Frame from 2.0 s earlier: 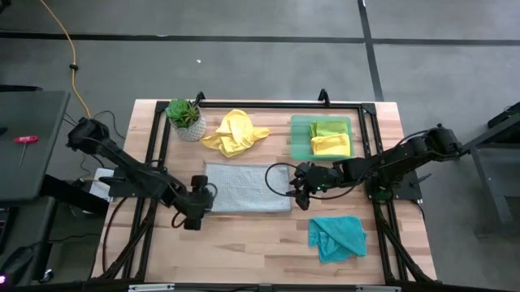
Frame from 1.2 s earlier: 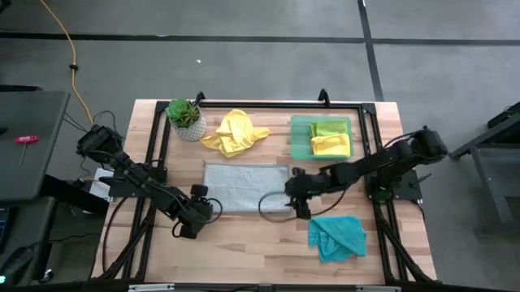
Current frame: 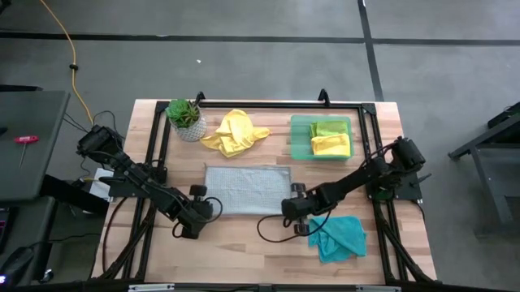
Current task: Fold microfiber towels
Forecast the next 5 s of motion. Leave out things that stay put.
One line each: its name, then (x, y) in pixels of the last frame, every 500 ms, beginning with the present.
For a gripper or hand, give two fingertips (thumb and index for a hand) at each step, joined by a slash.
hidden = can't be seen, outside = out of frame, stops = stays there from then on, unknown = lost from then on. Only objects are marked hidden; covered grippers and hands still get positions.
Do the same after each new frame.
robot's left gripper: (206, 212)/(206, 213) (203, 218)/(203, 218) (209, 199)/(209, 199) (211, 186)/(211, 186) (213, 186)/(213, 186) (213, 179)/(213, 179) (213, 178)/(213, 179) (207, 171)/(209, 178) (205, 177)/(206, 189) (202, 184)/(207, 192) (200, 186)/(202, 189)
robot's right gripper: (289, 213)/(289, 212) (291, 219)/(291, 219) (293, 204)/(293, 204) (294, 189)/(294, 189) (293, 187)/(293, 187) (293, 186)/(293, 186) (292, 185)/(293, 184) (293, 183)/(298, 175) (306, 201)/(310, 193) (297, 196)/(304, 194) (295, 193)/(301, 192)

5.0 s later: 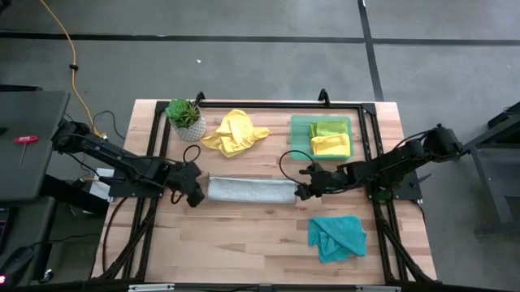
light gray waffle towel: (251, 190) (251, 190) (251, 190) (251, 190) (255, 191) (275, 191) (291, 189) (285, 189) (277, 190) stops
robot's left gripper: (200, 186)/(202, 189) (203, 186)/(203, 186) (202, 187)/(202, 187) (204, 188)/(204, 188) (210, 189)/(210, 189) (222, 193)/(222, 193) (239, 197)/(239, 197) (248, 197)/(248, 197) stops
robot's right gripper: (295, 193)/(301, 192) (295, 193)/(301, 192) (290, 193)/(296, 195) (288, 191)/(294, 193) (291, 193)/(293, 193) (312, 189)/(312, 189) (330, 182)/(330, 182) (310, 182)/(310, 182) (278, 189)/(278, 189) (271, 191)/(271, 191) (263, 187)/(266, 188)

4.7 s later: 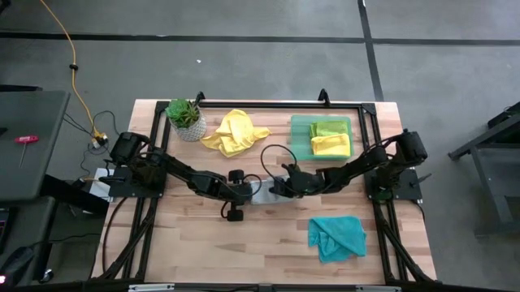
light gray waffle towel: (274, 191) (273, 191) (273, 191) (271, 191) (271, 192) (279, 185) (297, 172) (305, 158) (304, 146) (303, 140) (302, 135)
robot's left gripper: (248, 196)/(248, 196) (249, 195)/(249, 195) (241, 185)/(241, 185) (237, 184)/(237, 184) (237, 184)/(237, 184) (235, 168)/(235, 168) (229, 155)/(229, 155) stops
robot's right gripper: (270, 190)/(270, 190) (260, 184)/(265, 186) (289, 181)/(297, 178) (290, 190)/(298, 187) (282, 190)/(290, 189) (291, 184)/(292, 184) (313, 170)/(313, 170) (308, 151)/(308, 151) (308, 125)/(308, 125) (308, 122)/(308, 122) (307, 119)/(307, 119)

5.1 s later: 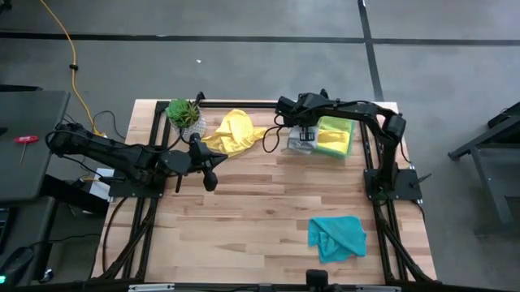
light gray waffle towel: (302, 135) (301, 131) (305, 123) (306, 122) stops
human hand: outside outside (336, 290)/(344, 283) (332, 289)/(340, 279) (337, 288)/(346, 275) (344, 290)/(354, 276) outside outside outside outside outside
robot's right gripper: (307, 119)/(307, 119) (309, 113)/(309, 113) (315, 108)/(315, 108) (311, 113)/(311, 113) (314, 111)/(315, 109) (313, 109)/(319, 100) (321, 126)/(324, 124) (318, 120)/(318, 120) (319, 110)/(319, 110) (302, 137)/(302, 137) (298, 163)/(298, 163)

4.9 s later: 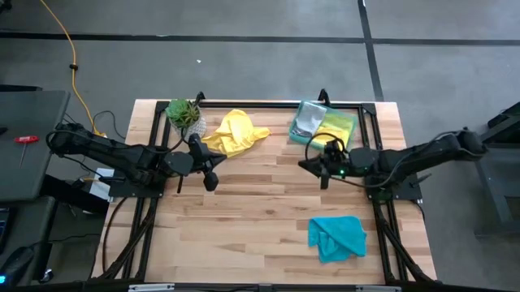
turquoise towel: (337, 238) (337, 238) (337, 238) (337, 238) (338, 238) (314, 220) (274, 186) (252, 169) (252, 171) (255, 171) (267, 179)
robot's left gripper: (227, 156)/(227, 157) (231, 168)/(231, 170) (230, 164)/(231, 173) (229, 164)/(231, 174) (229, 164)/(231, 174) (229, 164)/(231, 174) (229, 163)/(230, 173) (230, 166)/(232, 175) (239, 195)/(241, 204) (239, 195)/(239, 197) (234, 173)/(234, 173)
robot's right gripper: (298, 162)/(298, 162) (300, 189)/(301, 188) (314, 252)/(311, 241) (311, 250)/(309, 239) (311, 242)/(311, 239) (284, 198)/(284, 198) (253, 147)/(253, 147) (275, 154)/(275, 154) (275, 152)/(275, 152) (276, 156)/(276, 156) (310, 174)/(310, 174)

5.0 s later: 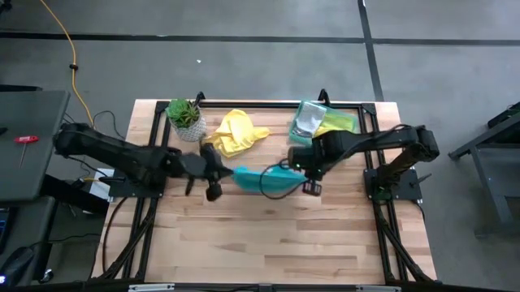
turquoise towel: (267, 179) (267, 150) (263, 148) (263, 184) (264, 192) (266, 193) (267, 192) (270, 190) (271, 188) stops
robot's left gripper: (234, 173)/(234, 173) (230, 130)/(230, 130) (223, 143)/(223, 143) (223, 208)/(223, 208) (226, 217)/(226, 217) (232, 193)/(232, 193) (233, 191)/(233, 191) (234, 186)/(234, 186) (235, 179)/(235, 179) (234, 178)/(234, 178) (234, 175)/(234, 175)
robot's right gripper: (310, 174)/(310, 174) (316, 136)/(316, 136) (310, 144)/(310, 144) (302, 202)/(302, 202) (304, 216)/(304, 216) (302, 198)/(302, 198) (306, 180)/(306, 180) (303, 172)/(303, 172) (304, 170)/(304, 170) (304, 163)/(305, 163) (303, 159)/(312, 154)

